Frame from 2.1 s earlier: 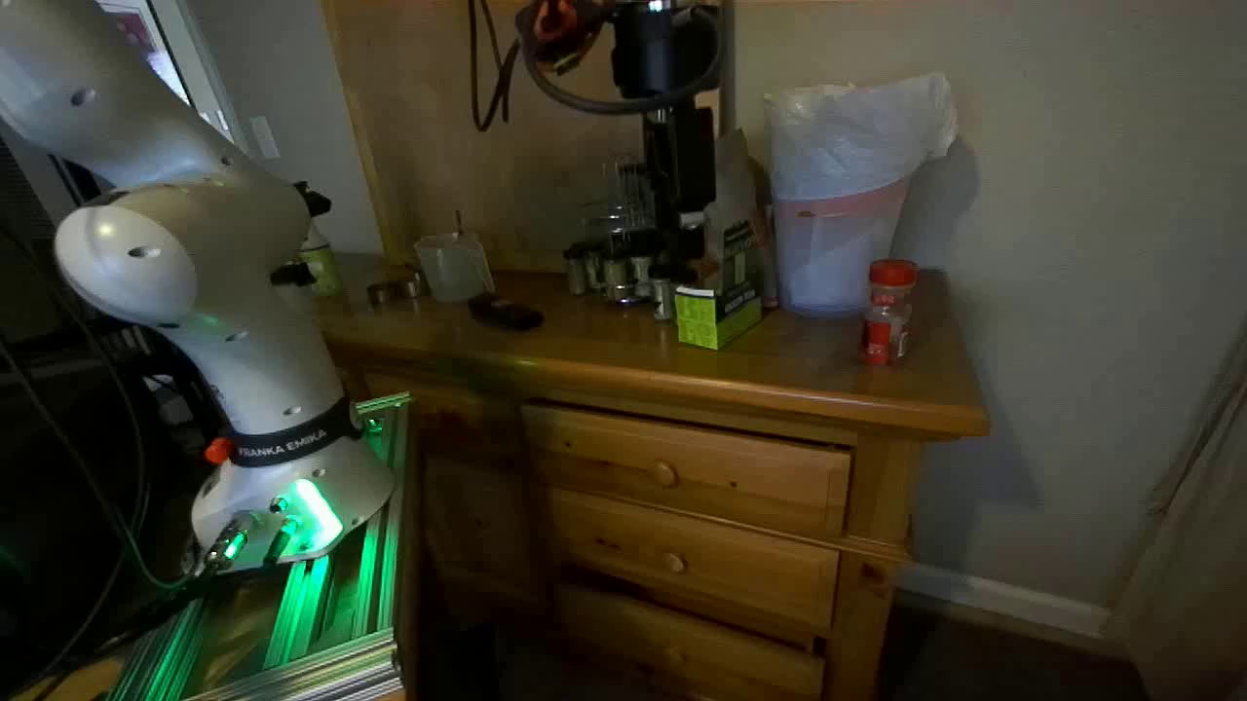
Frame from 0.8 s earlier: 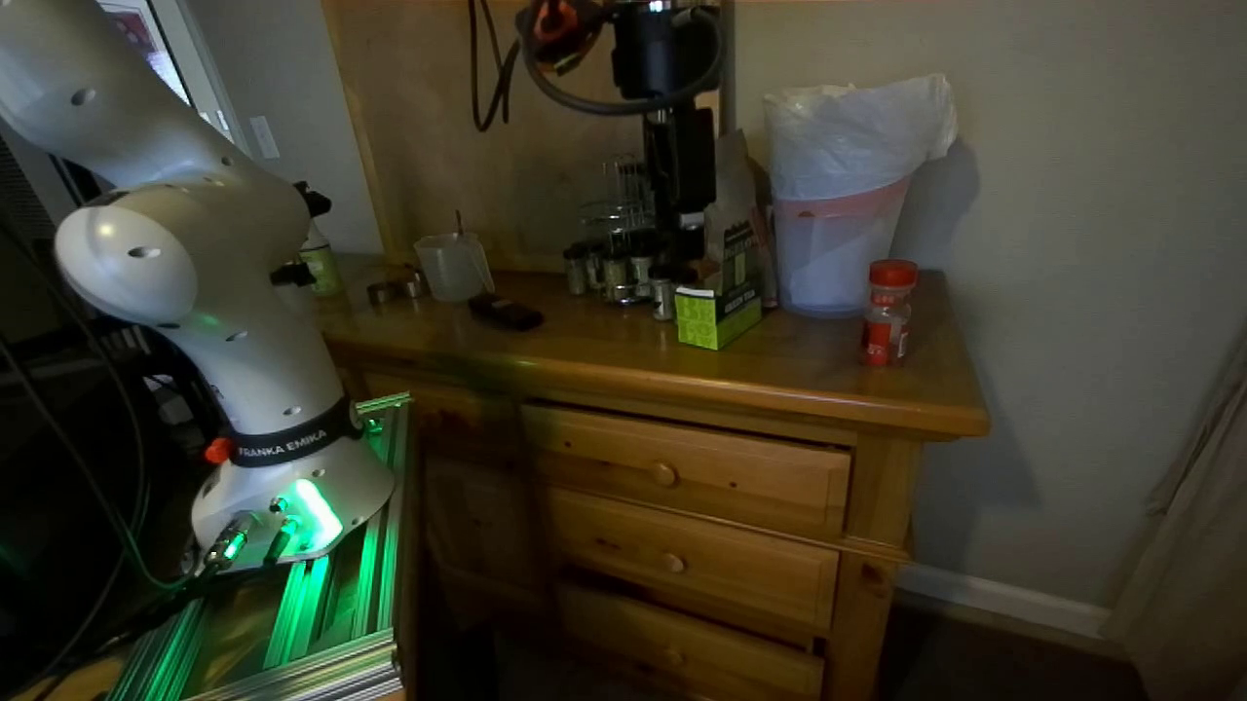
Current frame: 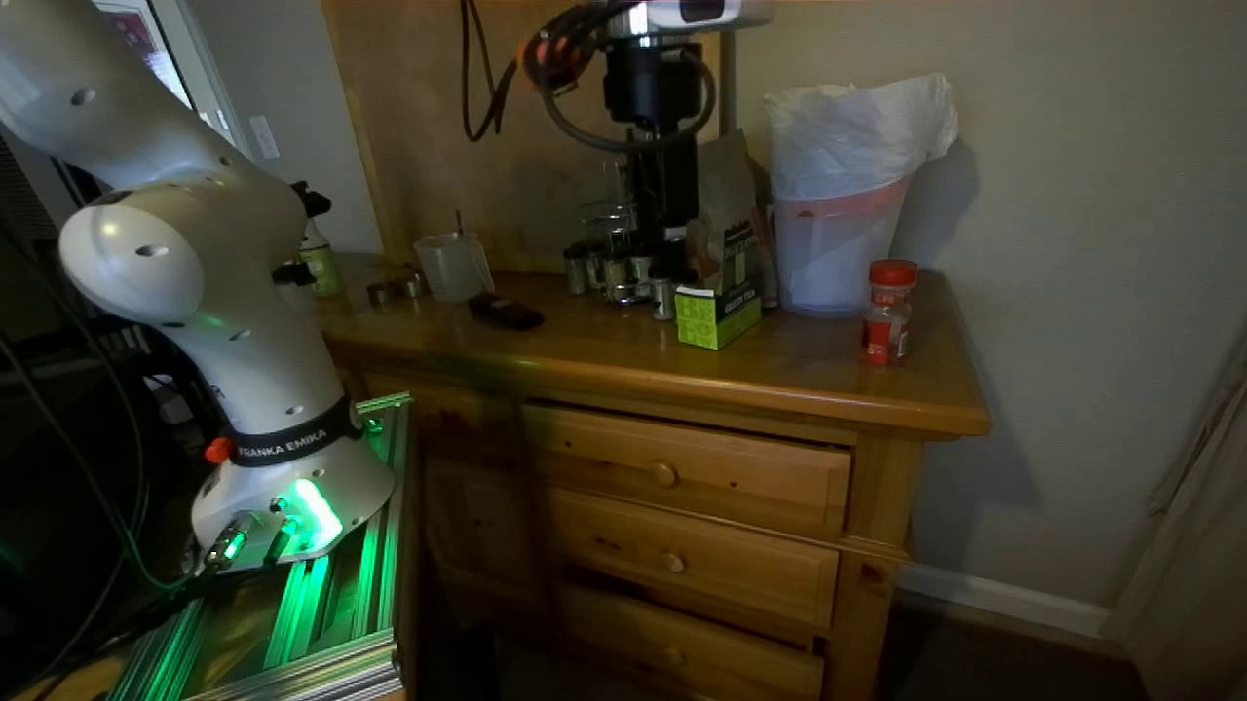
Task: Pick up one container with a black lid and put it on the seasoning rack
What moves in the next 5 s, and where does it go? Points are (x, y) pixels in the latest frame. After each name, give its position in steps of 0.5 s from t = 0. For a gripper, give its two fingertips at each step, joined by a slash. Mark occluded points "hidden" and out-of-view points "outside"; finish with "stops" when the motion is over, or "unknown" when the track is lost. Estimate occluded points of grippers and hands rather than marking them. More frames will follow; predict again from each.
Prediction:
gripper: (673, 265)/(652, 242) (598, 278)/(572, 257) (571, 261)/(540, 243) (574, 257)/(547, 240) (548, 263)/(533, 244) (533, 267)/(514, 249) (547, 263)/(521, 251) (556, 254)/(526, 247) (566, 250)/(535, 246) stops

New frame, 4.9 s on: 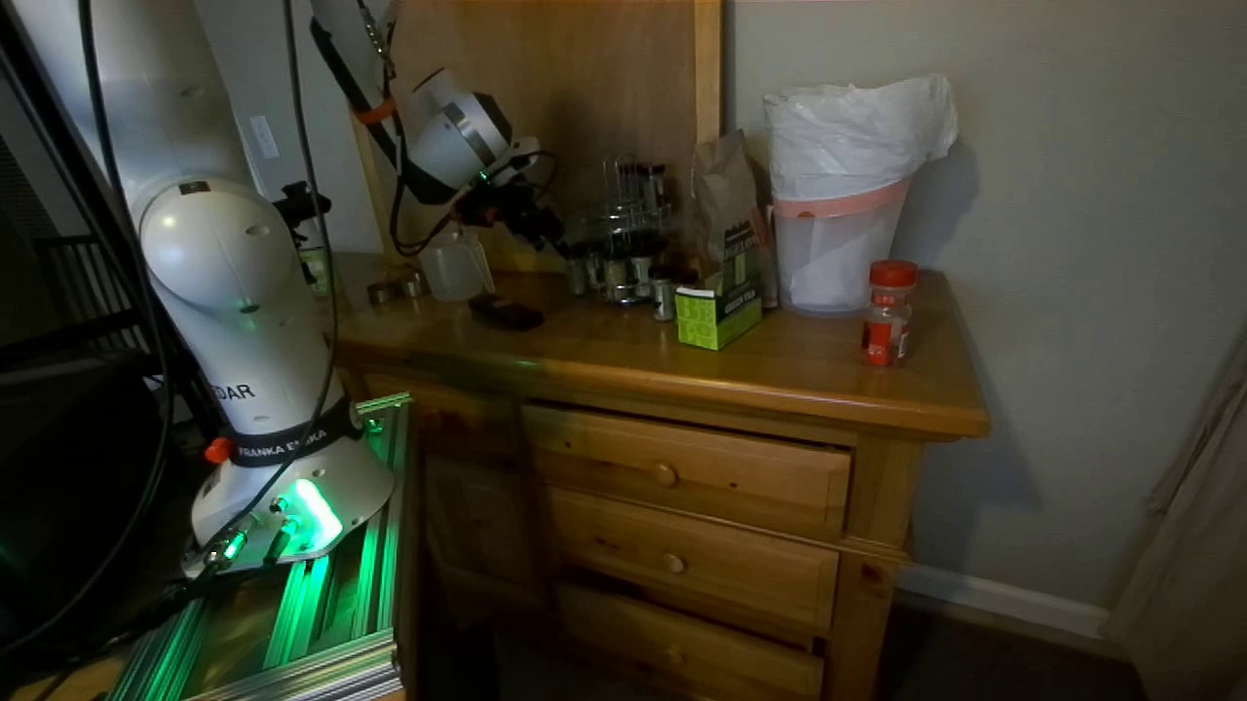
glass spice jar with black lid: (577, 271) (577, 271) (575, 271) (572, 271) (544, 275) (506, 277) (514, 254) (501, 234) (493, 208) (486, 181) (505, 143)
gripper: (564, 252)/(541, 248) (571, 261)/(552, 256) (581, 263)/(564, 258) (583, 264)/(571, 260) (550, 266)/(538, 262) (511, 274)/(502, 268) (528, 239)/(519, 236) (512, 233)/(500, 230) (512, 234)/(501, 231) (491, 196)/(479, 195) (513, 120)/(498, 124)

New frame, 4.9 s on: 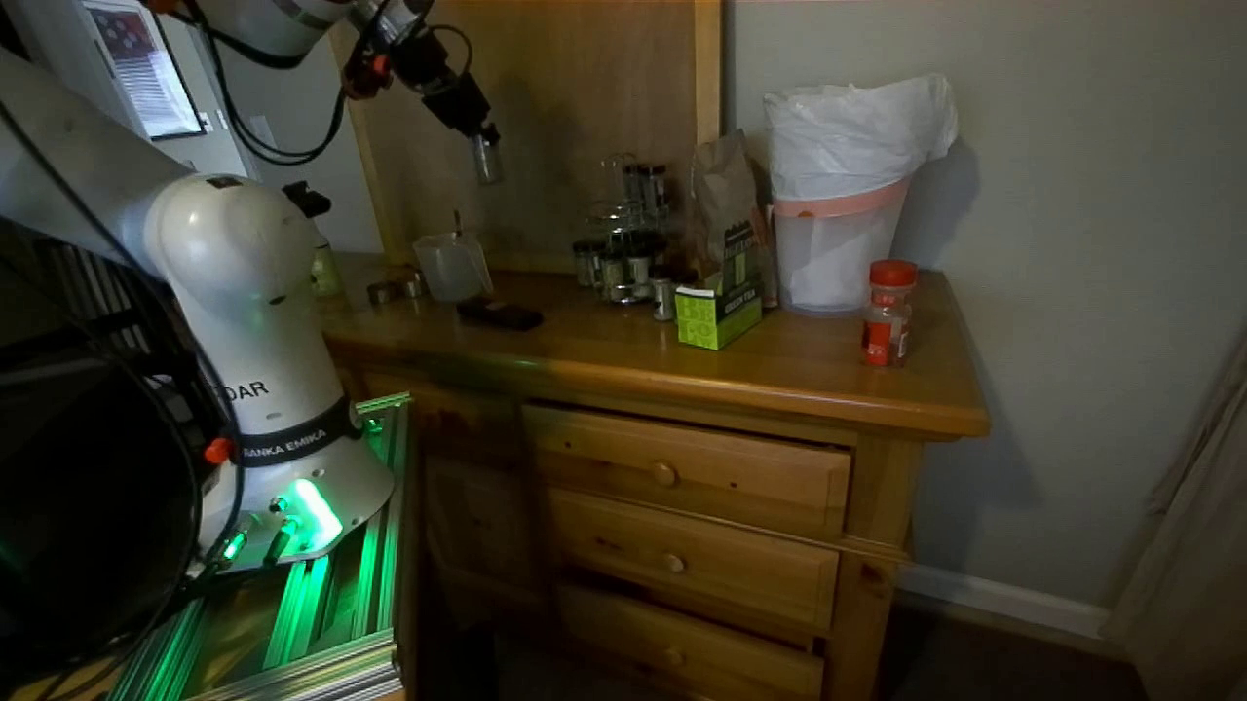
glass spice jar with black lid: (487, 154) (554, 119) (592, 150) (600, 144) (608, 143) (617, 149) (628, 158) (645, 173) (651, 178) (647, 181) (645, 188)
gripper: (497, 142)/(484, 145) (567, 103)/(551, 106) (603, 136)/(588, 137) (609, 132)/(588, 136) (617, 127)/(593, 132) (623, 134)/(598, 140) (641, 143)/(615, 148) (659, 161)/(634, 164) (666, 163)/(641, 167) (657, 167)/(632, 170) (655, 174)/(630, 177)

